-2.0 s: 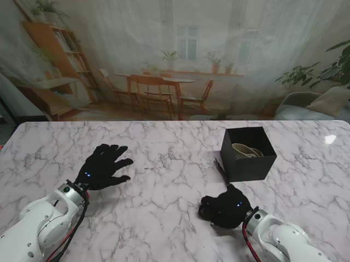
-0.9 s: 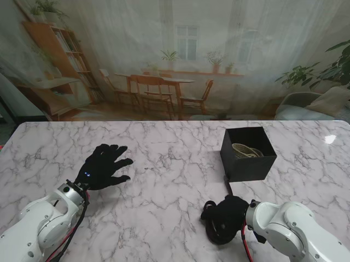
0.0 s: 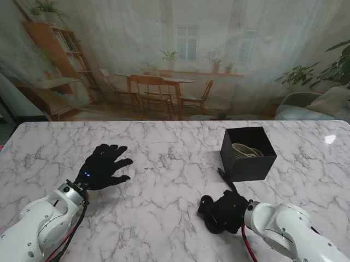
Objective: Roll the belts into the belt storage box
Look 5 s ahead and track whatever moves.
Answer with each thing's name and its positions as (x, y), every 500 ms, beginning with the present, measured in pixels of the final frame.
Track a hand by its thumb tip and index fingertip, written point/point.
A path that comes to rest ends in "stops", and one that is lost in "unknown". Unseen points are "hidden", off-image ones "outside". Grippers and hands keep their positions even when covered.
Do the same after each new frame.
dark leather belt: (218, 210) (214, 208) (215, 208) (215, 208) (215, 207) (216, 205) (218, 204) (219, 203) stops
right hand: (213, 223)/(199, 210) (211, 222)/(196, 211) (215, 222)/(200, 215) (220, 222)/(204, 219) (225, 222)/(204, 219) (228, 223)/(206, 203) (229, 226)/(203, 204) (229, 230)/(204, 205) (228, 234)/(205, 204) (228, 234)/(214, 194) (230, 231)/(226, 192)

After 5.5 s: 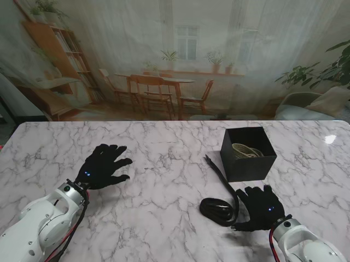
dark leather belt: (220, 202) (220, 202) (216, 201) (211, 198) (208, 196) (204, 197) (198, 202) stops
left hand: (129, 177)/(132, 162) (129, 177)/(131, 162) (129, 177)/(131, 162) (129, 178)/(132, 162) (129, 178)/(132, 162) (130, 178)/(133, 163) (135, 182)/(138, 166) (145, 191)/(152, 172) (153, 202)/(162, 180) (156, 207)/(162, 195) (165, 215)/(170, 207)
right hand: (232, 228)/(238, 191) (226, 228)/(236, 195) (219, 227)/(231, 194) (215, 224)/(226, 190) (213, 221)/(223, 189) (209, 219)/(216, 190) (210, 215)/(213, 194) (212, 215)/(213, 195) (209, 215)/(212, 195) (206, 215)/(211, 195) (201, 215)/(208, 195)

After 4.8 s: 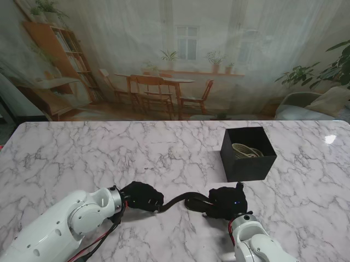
dark leather belt: (195, 204) (197, 204) (198, 204) (199, 203) (199, 202) (199, 201) (199, 202) (199, 201) (210, 174) (231, 146) (246, 140)
left hand: (157, 211)/(162, 204) (177, 222)/(183, 212) (181, 226)/(188, 214) (182, 226)/(189, 213) (182, 224)/(189, 211) (182, 222)/(189, 210) (181, 221)/(188, 210) (164, 216)/(170, 203) (142, 191)/(144, 178) (130, 181)/(131, 168) (128, 180)/(128, 167)
right hand: (203, 214)/(211, 195) (197, 217)/(205, 196) (195, 215)/(203, 196) (195, 216)/(204, 196) (195, 220)/(204, 193) (194, 223)/(204, 191) (195, 217)/(205, 193) (197, 214)/(205, 191) (211, 186)/(217, 164) (233, 158)/(235, 135) (251, 150)/(251, 128)

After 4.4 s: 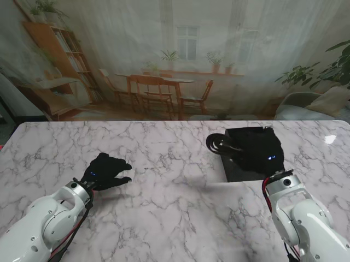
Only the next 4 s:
dark leather belt: (228, 147) (244, 141) (252, 140) (249, 145) (248, 147) hidden hidden hidden (248, 148)
left hand: (131, 181)/(131, 168) (129, 180)/(129, 167) (127, 180)/(127, 167) (128, 180)/(128, 168) (128, 180)/(128, 168) (134, 174)/(136, 156) (143, 166)/(145, 142) (145, 167)/(147, 147) (147, 167)/(148, 153)
right hand: (230, 159)/(233, 136) (248, 151)/(248, 129) (257, 148)/(255, 126) (253, 152)/(250, 131) (249, 153)/(256, 125) (223, 150)/(230, 121) (193, 149)/(193, 124) (187, 157)/(187, 138) (181, 166)/(181, 153)

